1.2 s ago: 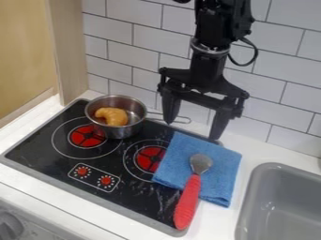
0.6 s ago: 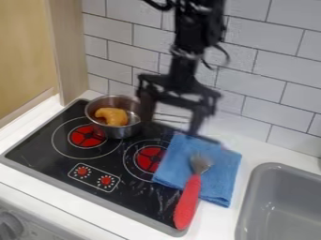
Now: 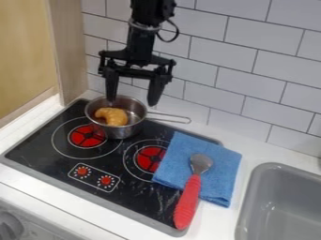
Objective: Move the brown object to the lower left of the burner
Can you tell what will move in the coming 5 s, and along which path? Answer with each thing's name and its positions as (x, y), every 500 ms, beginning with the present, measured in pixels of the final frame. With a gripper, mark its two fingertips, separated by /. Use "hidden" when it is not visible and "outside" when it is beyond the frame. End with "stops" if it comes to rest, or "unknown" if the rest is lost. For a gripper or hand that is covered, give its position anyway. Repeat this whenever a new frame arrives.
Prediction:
golden brown croissant: (112, 116) (113, 116) (113, 116) (114, 116) (115, 116) (117, 117) (118, 109) (112, 93) (88, 100) (59, 119) (42, 137)
black robot gripper: (111, 102)/(151, 106) (105, 108)/(142, 107) (104, 112)/(140, 111) (103, 116)/(137, 116) (101, 121)/(135, 120) (106, 123)/(136, 121) (108, 114)/(136, 113) (102, 97)/(130, 98) (77, 103)/(108, 104) (47, 124)/(80, 122) (30, 142)/(64, 140)

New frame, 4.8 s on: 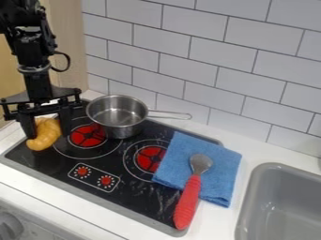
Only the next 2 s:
golden brown croissant: (44, 133) (40, 141) (38, 145) stops
black robot gripper: (32, 138)/(66, 136) (27, 147)/(62, 143) (18, 150)/(61, 144) (40, 138)/(85, 136) (81, 117)/(126, 121)

